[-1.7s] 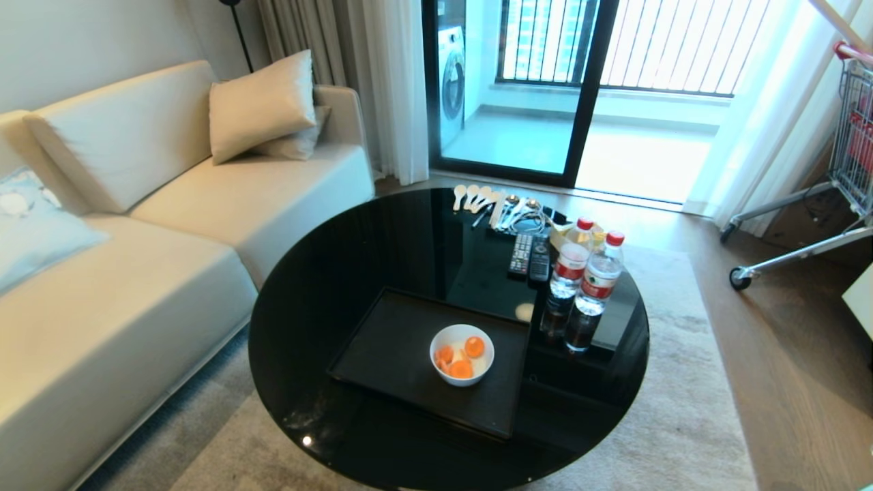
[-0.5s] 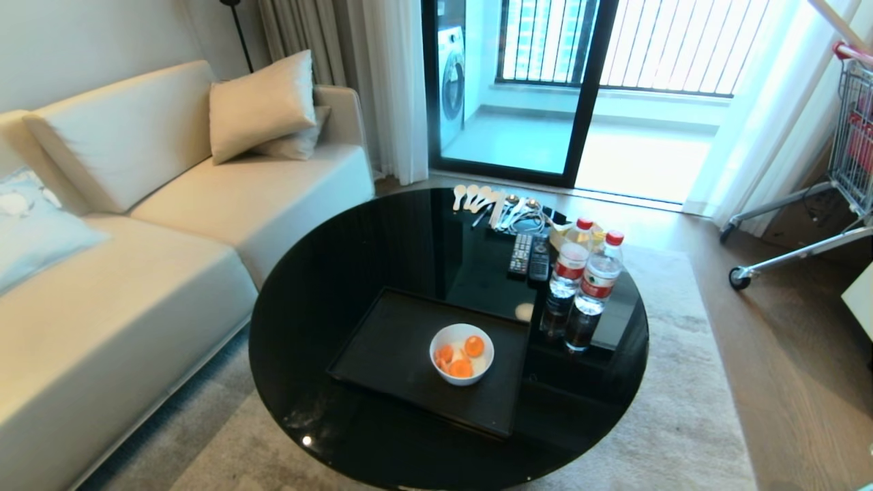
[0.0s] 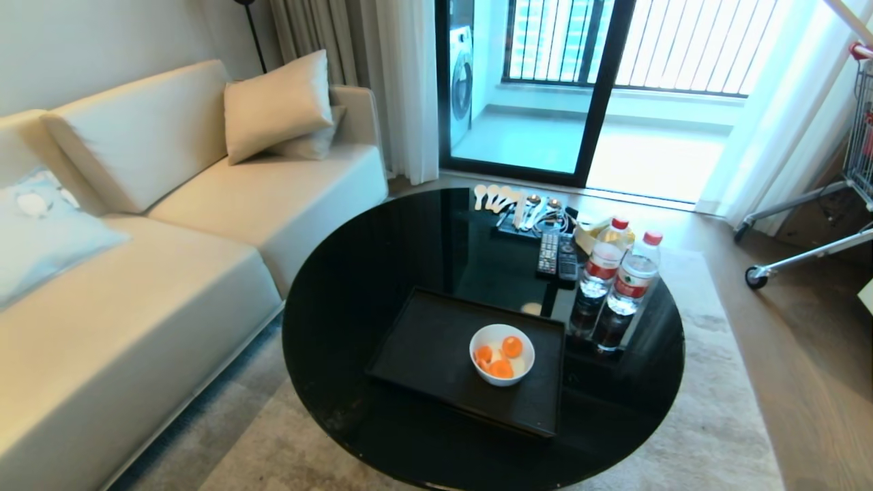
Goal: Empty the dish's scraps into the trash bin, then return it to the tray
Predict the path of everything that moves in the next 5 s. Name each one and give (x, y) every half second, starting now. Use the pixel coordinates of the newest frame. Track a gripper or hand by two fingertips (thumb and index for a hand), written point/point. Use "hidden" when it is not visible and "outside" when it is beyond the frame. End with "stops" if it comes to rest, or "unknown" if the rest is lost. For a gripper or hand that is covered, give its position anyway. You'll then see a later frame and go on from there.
white bowl with carrot scraps: (502, 355) (517, 355) (529, 356) stops
robot's right gripper: outside outside outside outside (859, 406)/(860, 404) (664, 306)/(665, 306) (556, 323)/(558, 323) (557, 337)/(581, 341) (544, 341)/(589, 348) (542, 357)/(595, 363) (540, 360)/(595, 365)

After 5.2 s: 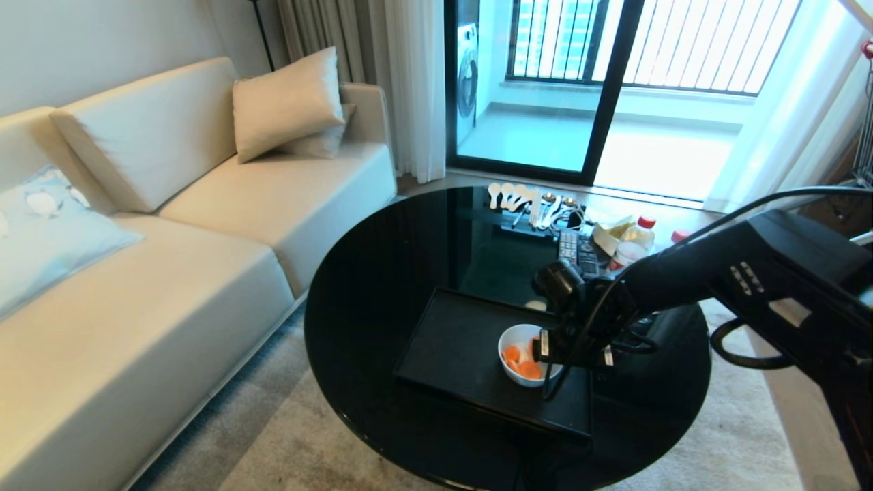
white bowl with carrot scraps: (529, 356) (529, 356) (529, 356) (529, 354) (529, 354) (531, 354) (542, 351) (575, 350) (645, 367) (696, 412) (737, 447)
hand on the left: outside outside outside outside outside outside (857, 93)/(863, 101) (856, 86)/(856, 94) (837, 90)/(837, 99) (748, 86)/(753, 94) (678, 71)/(685, 78)
robot's right gripper: (536, 359)/(591, 365) (534, 363)/(588, 368) (534, 364)/(589, 370) (544, 361)/(572, 365) (556, 363)/(558, 363) (558, 361)/(559, 361) (572, 360)/(574, 361) (606, 355)/(608, 356) (686, 384)/(689, 386) (762, 456)/(765, 457) (783, 478)/(786, 480)

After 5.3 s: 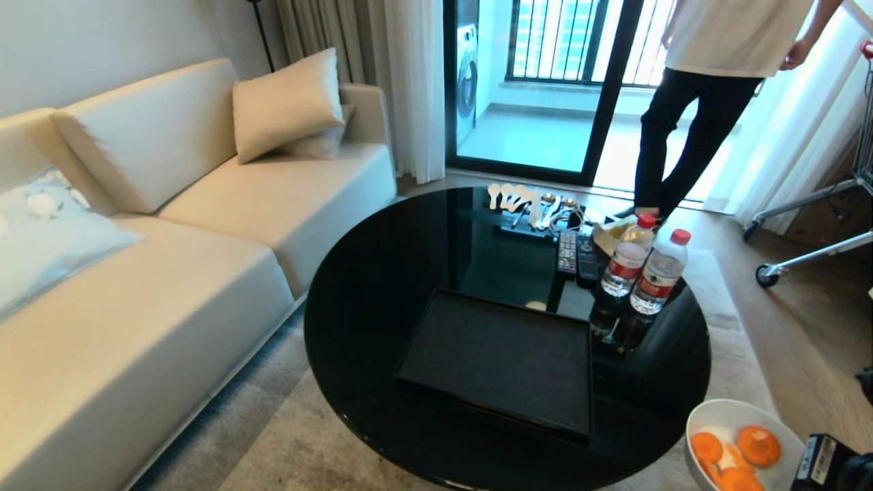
hand on the left: (663, 42)/(668, 49) outside (637, 41)/(640, 48) (625, 37)/(628, 43) (631, 38)/(636, 44) (666, 54)/(670, 61) (667, 57)/(675, 65) (653, 61)/(657, 69) (537, 71)/(541, 79) (395, 83)/(401, 92) (230, 93)/(240, 103)
hand on the right: (784, 61)/(782, 70) (738, 54)/(735, 62) (718, 46)/(713, 53) outside outside outside (628, 22)/(629, 30) outside outside outside outside

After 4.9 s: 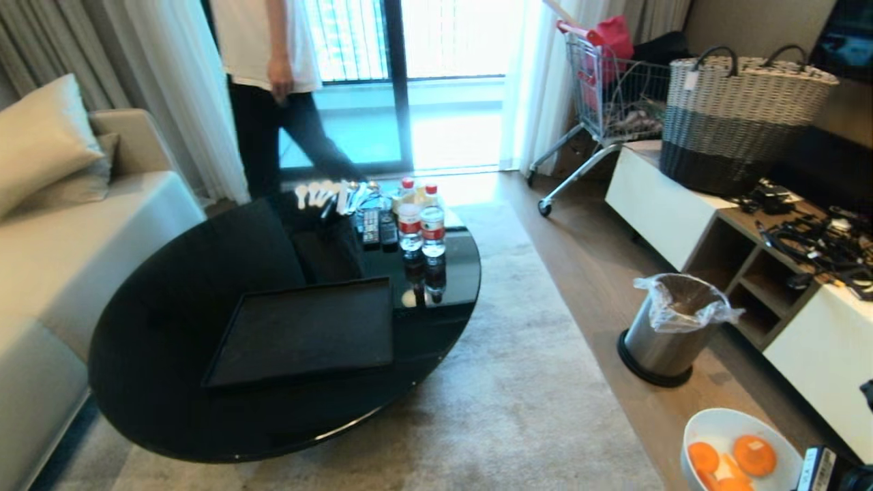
white bowl with carrot scraps: (743, 460) (743, 460) (742, 458) (740, 456) (738, 454) (737, 453) (737, 453) (735, 452) (735, 451) (735, 451) (731, 443)
robot's right gripper: outside outside outside outside outside stops

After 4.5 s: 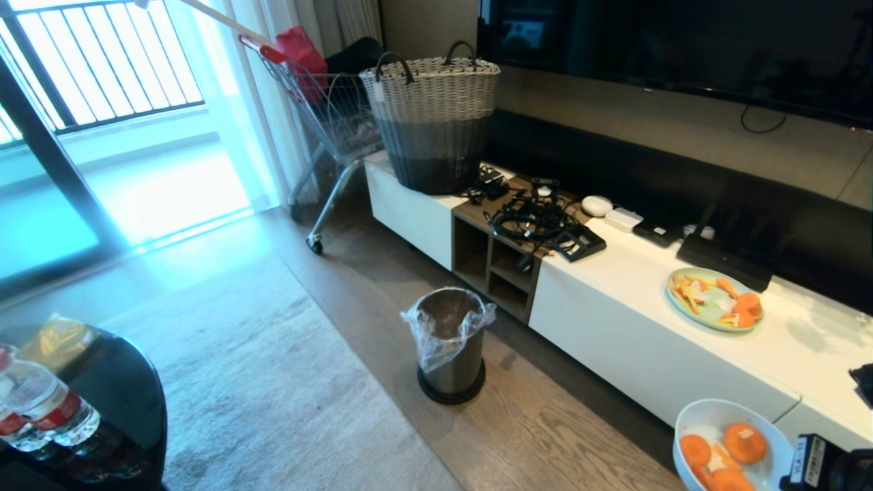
white bowl with carrot scraps: (735, 451) (730, 443) (726, 434) (716, 419) (687, 382) (661, 346) (638, 313) (620, 281) (616, 264) (609, 231) (576, 179)
robot's right gripper: (780, 485)/(783, 486) (781, 486)/(784, 488) (780, 482)/(783, 484) (753, 438)/(756, 439) (720, 400)/(723, 401) (692, 363)/(694, 364) (673, 330)/(675, 331) (651, 296)/(653, 297) (650, 282)/(652, 283) (645, 253)/(647, 254) (612, 191)/(614, 191)

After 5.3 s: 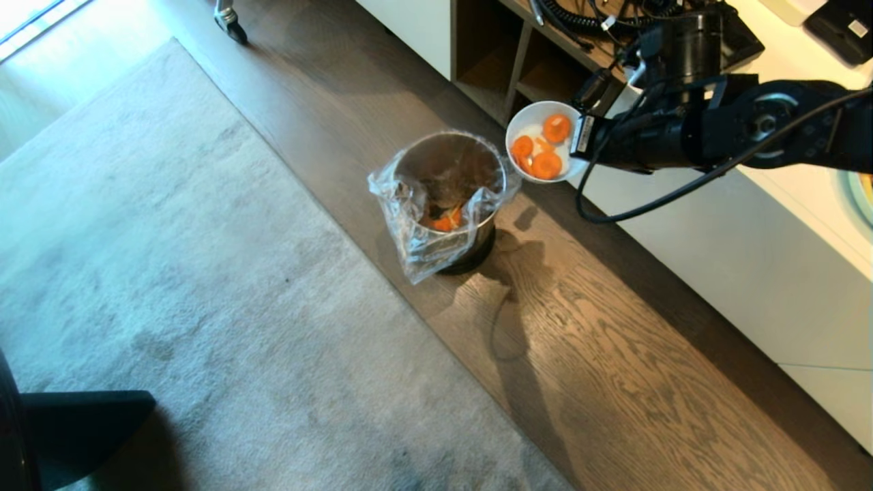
white bowl with carrot scraps: (547, 142) (521, 152) (536, 171) (590, 225) (627, 290) (643, 302) (646, 304) (645, 302) (639, 281) (583, 193) (506, 158)
robot's right gripper: (579, 150)/(581, 150) (548, 154)/(549, 154) (555, 169)/(557, 169) (632, 242)/(634, 242) (663, 299)/(665, 300) (676, 314)/(678, 315) (679, 316)/(681, 316) (679, 314)/(681, 315) (675, 297)/(677, 298) (613, 197)/(615, 197) (539, 165)/(541, 165)

